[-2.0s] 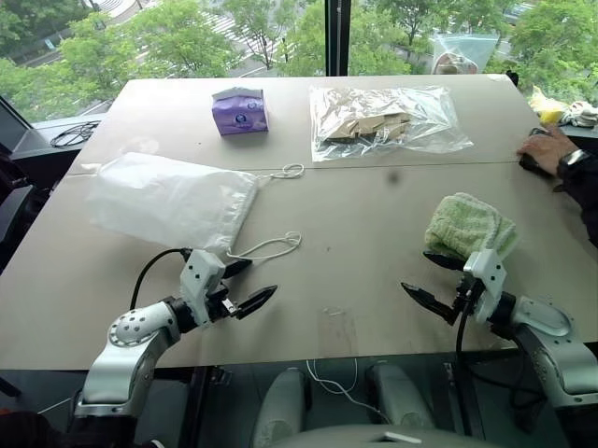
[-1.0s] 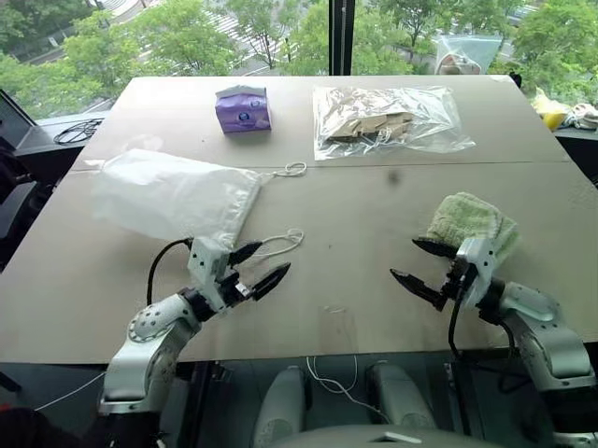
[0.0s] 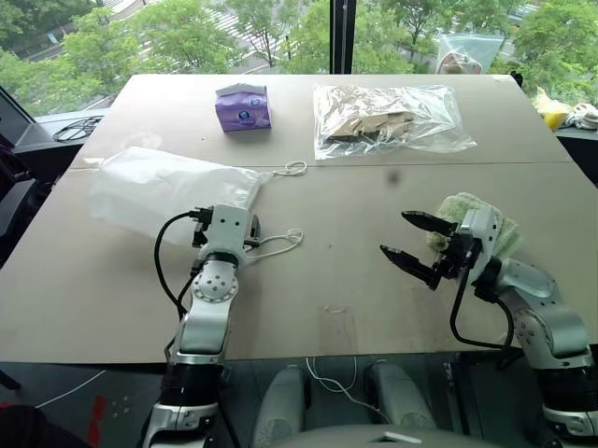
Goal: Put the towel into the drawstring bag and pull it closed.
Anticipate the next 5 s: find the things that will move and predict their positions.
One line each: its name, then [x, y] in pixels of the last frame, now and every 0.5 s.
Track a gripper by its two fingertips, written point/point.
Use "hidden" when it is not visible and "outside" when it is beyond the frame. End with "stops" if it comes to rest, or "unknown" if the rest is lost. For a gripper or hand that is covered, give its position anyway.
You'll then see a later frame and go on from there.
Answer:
green towel: [472, 230] [472, 230] [472, 230] [473, 235] [480, 241] [465, 243] [422, 236] [350, 232] [338, 205] [355, 189] [355, 166]
white drawstring bag: [174, 200] [168, 193] [172, 181] [198, 163] [199, 162] [206, 161] [224, 161] [277, 158] [325, 157] [315, 121] [325, 114]
left gripper: [227, 211]/[255, 215] [219, 210]/[234, 212] [213, 191]/[218, 192] [211, 152]/[217, 153] [211, 152]/[217, 153] [220, 154]/[226, 155] [243, 159]/[248, 161] [277, 153]/[280, 156] [306, 160]/[309, 162] [336, 167]/[341, 171] [345, 163]/[349, 167]
right gripper: [379, 245]/[401, 213] [382, 245]/[404, 215] [398, 233]/[425, 207] [446, 211]/[486, 194] [466, 231]/[502, 220] [459, 240]/[481, 232] [419, 232]/[422, 228] [347, 227]/[352, 224] [335, 199]/[340, 196] [353, 176]/[358, 172] [361, 160]/[366, 155]

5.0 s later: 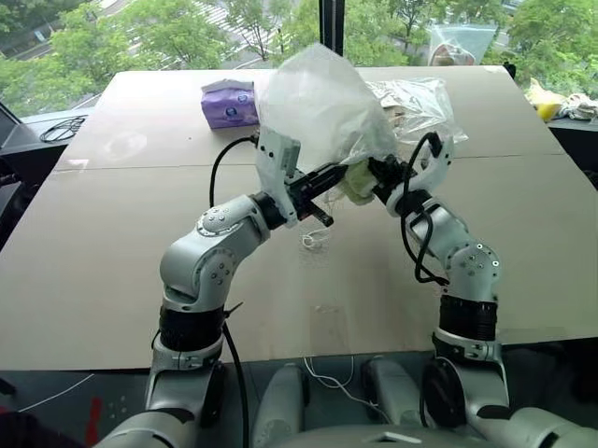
green towel: [355, 166] [346, 163] [367, 154] [351, 175] [350, 177] [347, 181] [344, 180] [338, 180] stops
white drawstring bag: [325, 114] [310, 128] [362, 131] [343, 164] [340, 165] stops
left gripper: [345, 163]/[349, 167] [358, 162]/[362, 166] [367, 187]/[371, 190] [351, 169]/[355, 172] [343, 154]/[347, 157] [341, 154]/[345, 156] [331, 151]/[338, 155] [306, 157]/[326, 168] [312, 211]/[326, 228] [305, 217]/[315, 232] [273, 175]/[278, 181]
right gripper: [361, 160]/[366, 155] [348, 171]/[353, 166] [381, 163]/[388, 160] [365, 179]/[376, 173] [375, 203]/[389, 191] [388, 219]/[415, 201] [395, 196]/[401, 192] [399, 193]/[404, 189] [400, 190]/[404, 187] [409, 179]/[413, 176] [430, 155]/[435, 152]

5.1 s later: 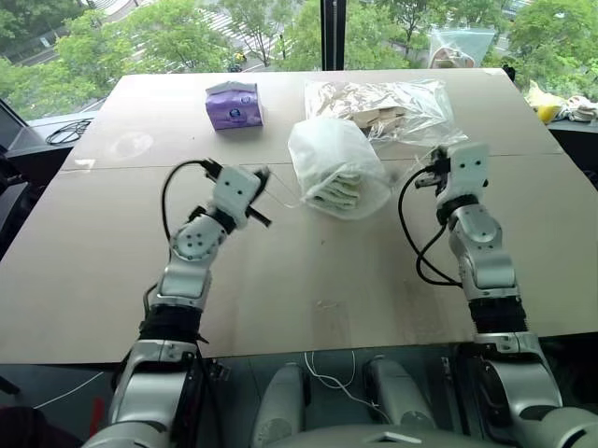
green towel: [335, 179] [323, 144] [271, 160] [272, 147] [317, 161] [332, 166] [332, 154] [332, 154] [332, 154] [335, 156] [348, 152]
white drawstring bag: [338, 168] [321, 124] [265, 144] [257, 143] [311, 156] [336, 159] [334, 147] [334, 147] [334, 147] [351, 120] [372, 96]
left gripper: [266, 167]/[270, 171] [149, 98]/[154, 101] [106, 117]/[111, 119] [211, 65]/[217, 68] [323, 12]/[329, 13] outside outside outside outside outside outside
right gripper: [435, 150]/[439, 147] [517, 104]/[523, 102] [528, 136]/[533, 135] [487, 142]/[495, 139] [421, 153]/[438, 141] [365, 186]/[388, 166] [317, 216]/[342, 196] [275, 216]/[299, 201] [285, 204]/[289, 201] [414, 139]/[418, 136] [527, 82]/[532, 79]

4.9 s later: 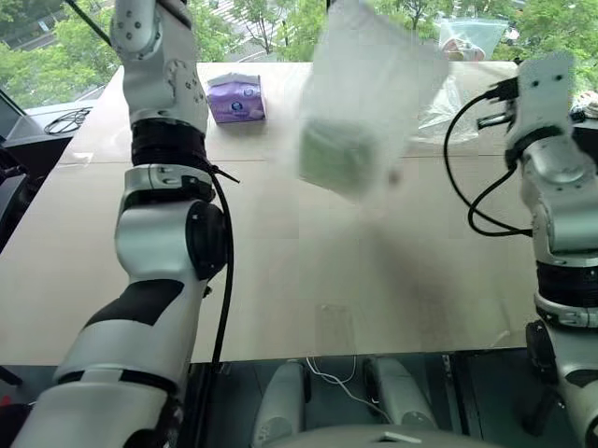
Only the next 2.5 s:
green towel: [337, 157] [391, 131] [355, 175] [350, 176] [345, 177] [341, 177]
white drawstring bag: [364, 98] [403, 88] [356, 136] [350, 156] [345, 176] [340, 191]
left gripper: outside [154, 0]/[160, 0] [108, 49]/[114, 51] [138, 68]/[143, 70] [167, 86]/[173, 88] [219, 108]/[224, 111]
right gripper: [517, 87]/[522, 84] [566, 63]/[572, 61] [533, 91]/[538, 88] [499, 115]/[504, 112] [465, 140]/[470, 136] [426, 157]/[431, 152]

